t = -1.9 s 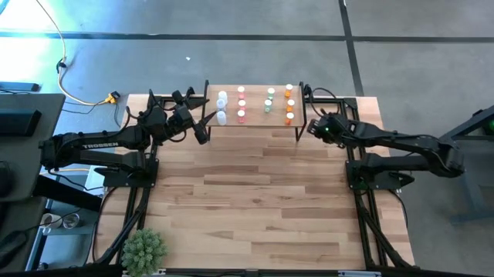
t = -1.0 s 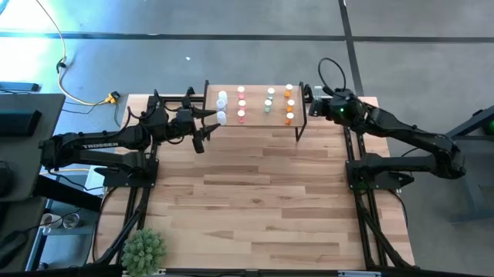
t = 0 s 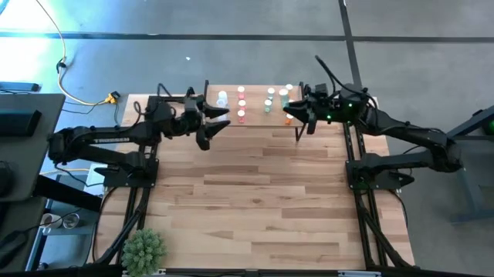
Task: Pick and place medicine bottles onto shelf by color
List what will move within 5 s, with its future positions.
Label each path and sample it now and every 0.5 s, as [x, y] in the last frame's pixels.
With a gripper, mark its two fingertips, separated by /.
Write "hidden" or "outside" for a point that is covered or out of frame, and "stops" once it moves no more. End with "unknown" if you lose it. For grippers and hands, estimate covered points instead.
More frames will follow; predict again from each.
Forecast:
green bottle with white cap: [283, 99] [274, 109] [264, 116] [262, 116] [260, 115] [260, 115] [261, 116] [261, 116] [263, 121] [264, 124] [265, 125]
robot's left gripper: [228, 111]/[229, 121] [252, 107]/[253, 118] [263, 110]/[263, 120] [264, 110]/[264, 120] [264, 110]/[264, 120] [264, 112]/[264, 119] [264, 115]/[264, 120] [262, 115]/[263, 120] [263, 118]/[264, 123] [266, 124]/[266, 129] [266, 124]/[266, 128]
robot's right gripper: [285, 107]/[285, 105] [275, 117]/[275, 114] [265, 124]/[264, 122] [263, 124]/[263, 122] [261, 124]/[260, 121] [260, 124]/[260, 121] [260, 127]/[260, 121] [274, 116]/[277, 110] [282, 96]/[283, 87] [270, 115]/[271, 107] [264, 123]/[265, 114]

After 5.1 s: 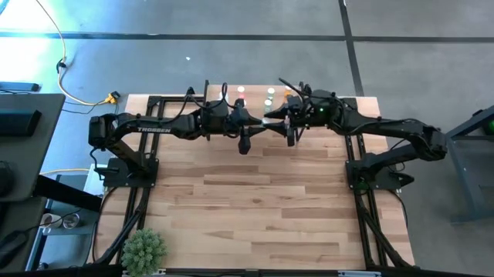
green bottle with white cap: [265, 125] [265, 125] [270, 117] [275, 109] [279, 101] [273, 108] [268, 116] stops
robot's left gripper: [266, 123]/[266, 128] [266, 124]/[266, 128] [266, 124]/[266, 128] [265, 120]/[267, 130] [257, 106]/[261, 117] [247, 93]/[252, 105] [247, 95]/[251, 107] stops
robot's right gripper: [264, 124]/[264, 116] [262, 126]/[262, 119] [262, 125]/[263, 120] [265, 120]/[265, 116] [277, 99]/[279, 95] [269, 107]/[271, 103] [264, 115]/[266, 110] stops

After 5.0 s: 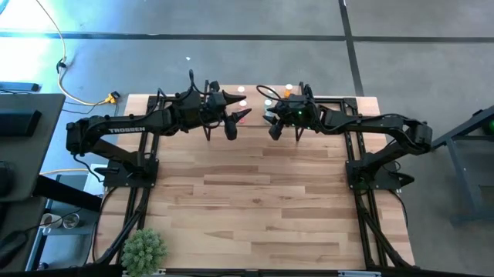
robot's left gripper: [247, 97]/[251, 109] [246, 98]/[251, 110] [246, 99]/[250, 110] [228, 96]/[232, 108] [211, 109]/[214, 122] [203, 129]/[204, 141] [198, 143]/[197, 154] [195, 148]/[195, 157] [199, 154]/[198, 160] stops
robot's right gripper: [263, 116]/[267, 110] [262, 114]/[265, 109] [265, 109]/[268, 103] [274, 99]/[277, 93] [277, 95]/[281, 88] [279, 86]/[283, 80] [277, 89]/[280, 83] [266, 114]/[268, 108] [268, 128]/[269, 121] [297, 128]/[298, 120] [318, 133]/[320, 125]

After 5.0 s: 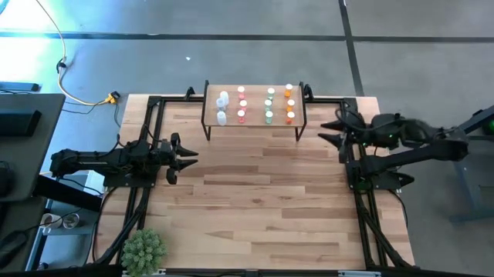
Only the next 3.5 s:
robot's right gripper: [318, 133]/[320, 125] [314, 144]/[315, 138] [312, 147]/[315, 141] stops

